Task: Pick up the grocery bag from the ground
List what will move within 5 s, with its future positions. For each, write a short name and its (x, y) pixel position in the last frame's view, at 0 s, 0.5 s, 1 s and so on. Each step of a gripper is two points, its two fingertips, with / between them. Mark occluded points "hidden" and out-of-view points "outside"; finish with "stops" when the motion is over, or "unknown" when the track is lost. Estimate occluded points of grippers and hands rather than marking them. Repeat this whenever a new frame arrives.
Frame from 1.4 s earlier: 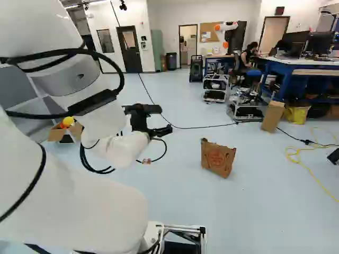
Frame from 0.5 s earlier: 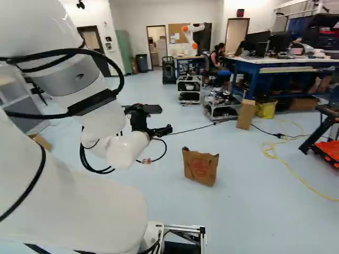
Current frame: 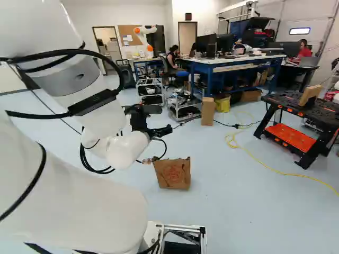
brown paper grocery bag: (173, 173) (171, 178) (169, 184) (167, 189) stops
robot's right gripper: (147, 126)/(170, 126) (147, 126)/(170, 126) (149, 120)/(171, 121) (152, 123)/(173, 123) (153, 131)/(173, 131) (154, 132)/(174, 133) (156, 138)/(174, 139) (157, 145)/(175, 145) (159, 155)/(175, 148) (161, 168)/(171, 155) (166, 176)/(168, 160)

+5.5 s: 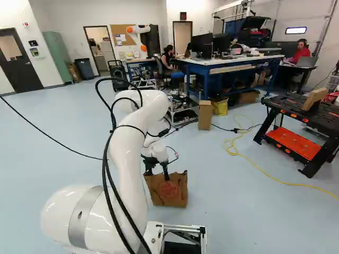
brown paper grocery bag: (167, 189) (167, 189) (167, 189) (167, 187) (167, 184) (166, 182) (165, 175) (165, 166) (165, 156) (165, 144) (164, 131)
robot's right gripper: (168, 179)/(166, 164) (169, 183)/(166, 168) (169, 185)/(167, 171) (168, 180)/(168, 177) (168, 180)/(168, 179) (167, 177)/(167, 176) (166, 171)/(166, 171) (166, 162)/(165, 162) (164, 152)/(164, 152) (162, 140)/(162, 139) (160, 126)/(160, 126)

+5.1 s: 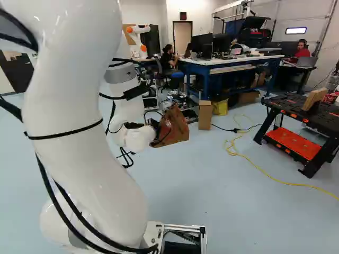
brown paper grocery bag: (164, 128) (164, 126) (163, 124) (163, 122) (163, 122) (162, 124) (161, 126) (160, 129) (159, 132) (158, 135) (157, 136)
robot's right gripper: (160, 124)/(160, 124) (159, 117)/(158, 116) (158, 117)/(158, 116) (158, 117)/(158, 116) (158, 117)/(158, 116) (159, 118)/(159, 117) (159, 119)/(159, 118) (159, 120)/(159, 119) (159, 122)/(159, 121) (159, 123)/(159, 123) (159, 124)/(159, 124)

